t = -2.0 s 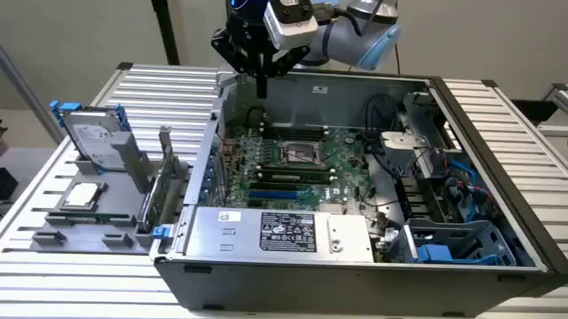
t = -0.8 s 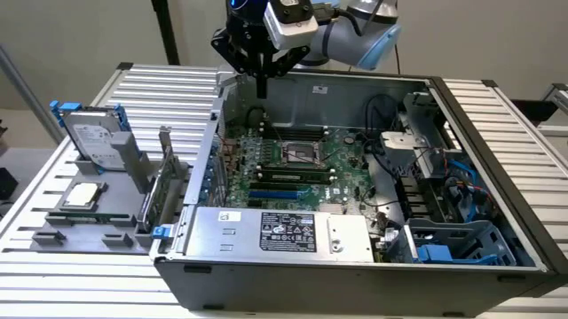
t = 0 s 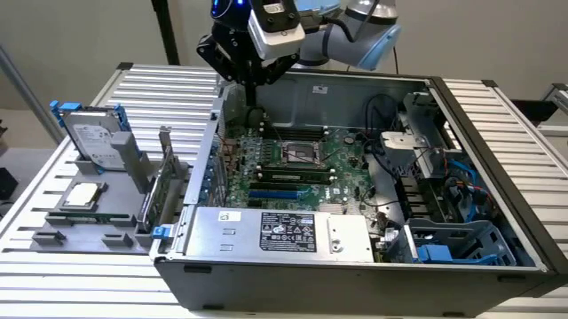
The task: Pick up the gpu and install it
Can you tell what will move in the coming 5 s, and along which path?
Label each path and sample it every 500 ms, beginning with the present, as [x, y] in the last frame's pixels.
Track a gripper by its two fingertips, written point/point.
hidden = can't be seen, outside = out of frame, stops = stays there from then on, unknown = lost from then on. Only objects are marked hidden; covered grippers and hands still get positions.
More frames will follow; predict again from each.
gripper: [254, 103]/[254, 103] [239, 107]/[239, 107] [222, 110]/[222, 110] [206, 113]/[206, 113] [190, 116]/[190, 116] [174, 121]/[174, 121] [159, 126]/[159, 126] [144, 131]/[144, 131] [139, 134]/[139, 134] stops

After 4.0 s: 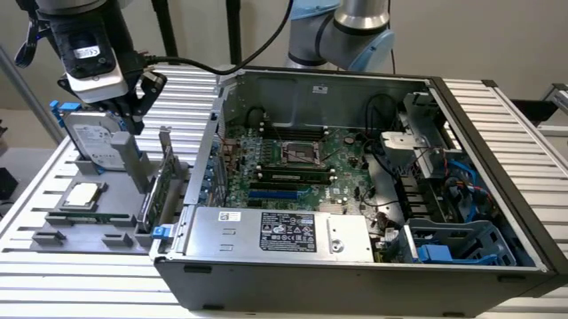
gripper: [139, 134]/[139, 134] [139, 134]/[139, 134] [139, 134]/[139, 134] [139, 134]/[139, 134] [139, 134]/[139, 134] [139, 134]/[139, 134] [140, 138]/[140, 138] [142, 143]/[142, 143] [144, 148]/[144, 148] [145, 153]/[145, 153] [146, 157]/[146, 157]

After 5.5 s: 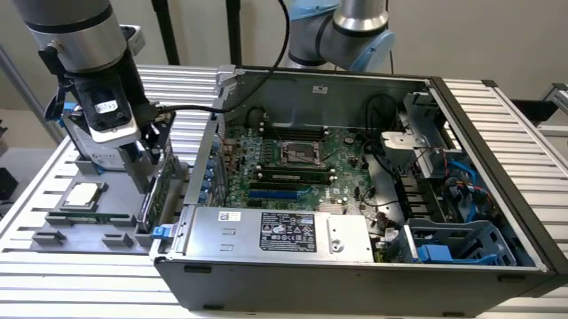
gripper: [147, 163]/[147, 163] [149, 168]/[149, 168] [150, 173]/[150, 173] [152, 177]/[152, 177] [178, 177]/[126, 174] [180, 181]/[129, 178] [180, 184]/[130, 181] stops

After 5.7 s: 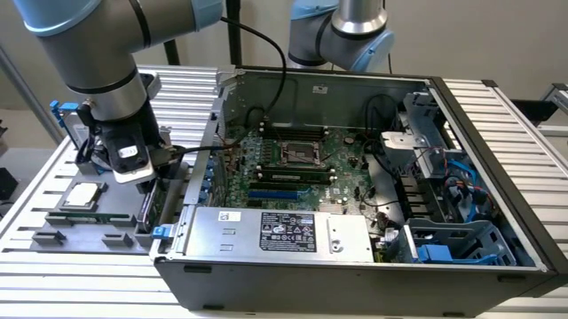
gripper: [181, 187]/[131, 182] [180, 187]/[131, 182] [180, 187]/[131, 182] [180, 187]/[131, 182] [181, 187]/[132, 182] [172, 187]/[143, 185] [159, 189]/[159, 189] stops

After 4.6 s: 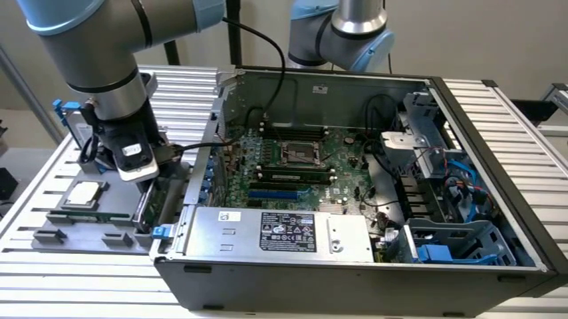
green graphics card: [154, 189] [153, 188] [153, 188] [152, 186] [150, 183] [147, 178] [145, 173] [143, 168] [141, 162] [146, 154] [155, 149]
gripper: [156, 188]/[156, 188] [155, 188]/[155, 188] [155, 188]/[155, 188] [155, 188]/[155, 188] [153, 183]/[153, 183] [149, 175]/[149, 175] [145, 167]/[145, 167] [142, 158]/[142, 158] [143, 149]/[143, 149] [148, 140]/[148, 140] [159, 131]/[159, 131]

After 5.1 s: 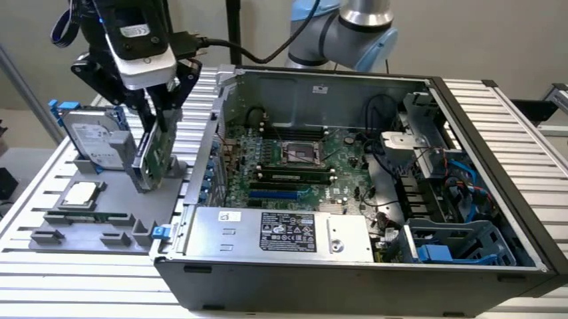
green graphics card: [156, 148] [168, 138] [180, 129] [194, 121] [213, 118] [234, 118] [256, 118] [277, 119] [287, 121] [294, 123] [301, 126]
gripper: [161, 129]/[161, 129] [172, 118]/[172, 118] [186, 105]/[186, 105] [202, 97]/[202, 97] [222, 98]/[222, 98] [242, 100]/[242, 100] [262, 103]/[262, 103] [279, 104]/[279, 104] [295, 106]/[295, 106] [305, 108]/[305, 108] [310, 113]/[310, 113]

